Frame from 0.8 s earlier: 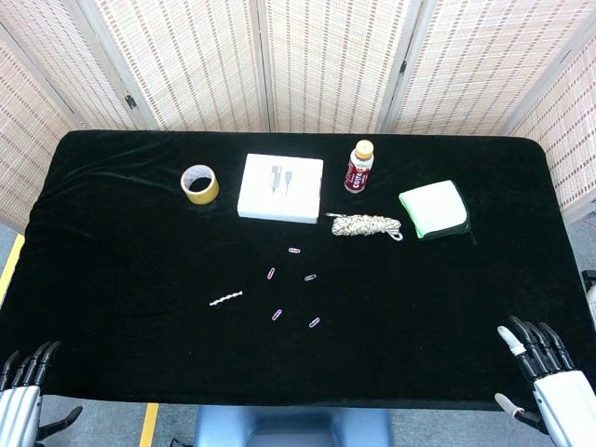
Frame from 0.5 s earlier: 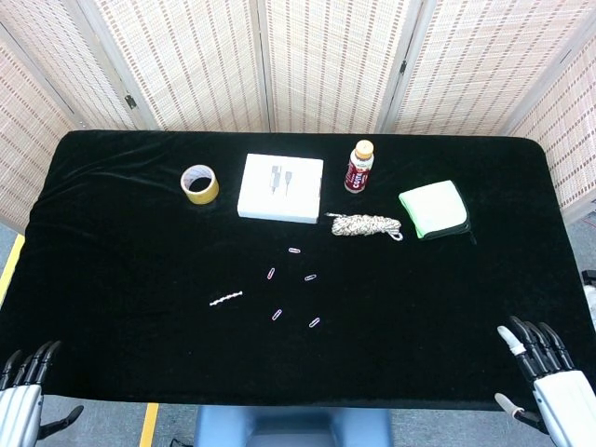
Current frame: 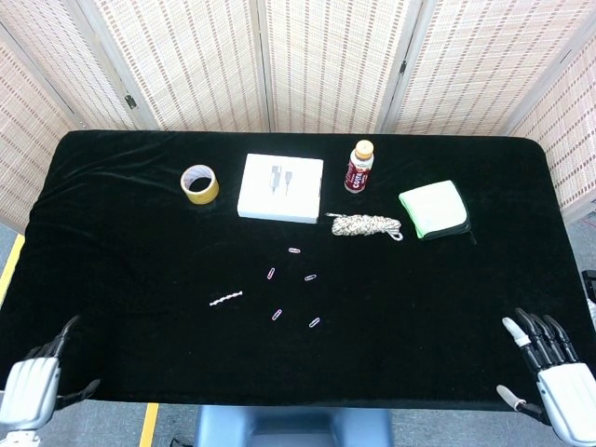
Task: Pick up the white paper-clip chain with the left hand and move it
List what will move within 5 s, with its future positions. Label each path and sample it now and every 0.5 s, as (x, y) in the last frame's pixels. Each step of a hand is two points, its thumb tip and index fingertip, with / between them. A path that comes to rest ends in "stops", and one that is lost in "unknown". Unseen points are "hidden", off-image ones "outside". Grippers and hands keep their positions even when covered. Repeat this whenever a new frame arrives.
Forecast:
white twisted chain: (226, 298) (226, 298) (226, 298) (226, 298) (226, 298) (226, 298) (222, 297) (214, 294) (207, 291) (231, 308) (250, 314)
left robot hand: (99, 381)/(78, 317) (148, 324)/(139, 299) (186, 317)/(178, 295) (219, 311)/(212, 292) (226, 310)/(220, 295) (225, 305)/(222, 297) (221, 302)/(218, 296) (212, 300)/(209, 294) (206, 296)/(202, 291) (228, 313)/(225, 307) (247, 319)/(244, 312)
right robot hand: (498, 387)/(505, 319) (508, 369)/(522, 300) (530, 370)/(562, 301) (549, 373)/(594, 304) (559, 379)/(594, 310) (563, 379)/(594, 310) (563, 376)/(594, 308) (561, 375)/(594, 307) (561, 375)/(594, 307) (567, 394)/(594, 326) outside

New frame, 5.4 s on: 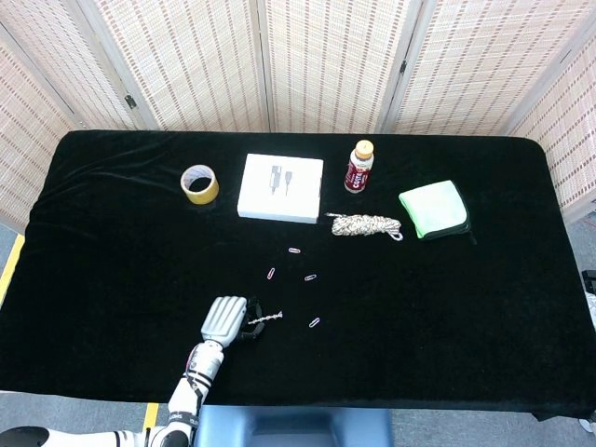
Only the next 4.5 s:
white twisted chain: (265, 318) (261, 306) (256, 283) (259, 274) (264, 276) (265, 277) (253, 272) (229, 268) (215, 278) (214, 289)
pale purple paper clip: (279, 315) (276, 301) (270, 278) (273, 270) (277, 272) (278, 272) (267, 266) (244, 261) (229, 270) (227, 280)
pink paper clip: (271, 274) (271, 274) (271, 274) (271, 274) (271, 273) (271, 273) (260, 269) (238, 264) (223, 272) (222, 282)
left robot hand: (263, 323)/(260, 317) (259, 310)/(256, 304) (253, 288)/(250, 281) (256, 279)/(253, 273) (261, 281)/(258, 274) (262, 281)/(260, 275) (250, 276)/(248, 270) (228, 273)/(224, 267) (212, 284)/(206, 267) (205, 298)/(194, 238)
right robot hand: outside outside (587, 408)/(594, 340) (585, 392)/(594, 324) (590, 394)/(594, 326) (593, 398)/(594, 330) (589, 397)/(594, 329) (578, 393)/(594, 325) (564, 387)/(594, 319) (561, 384)/(594, 316)

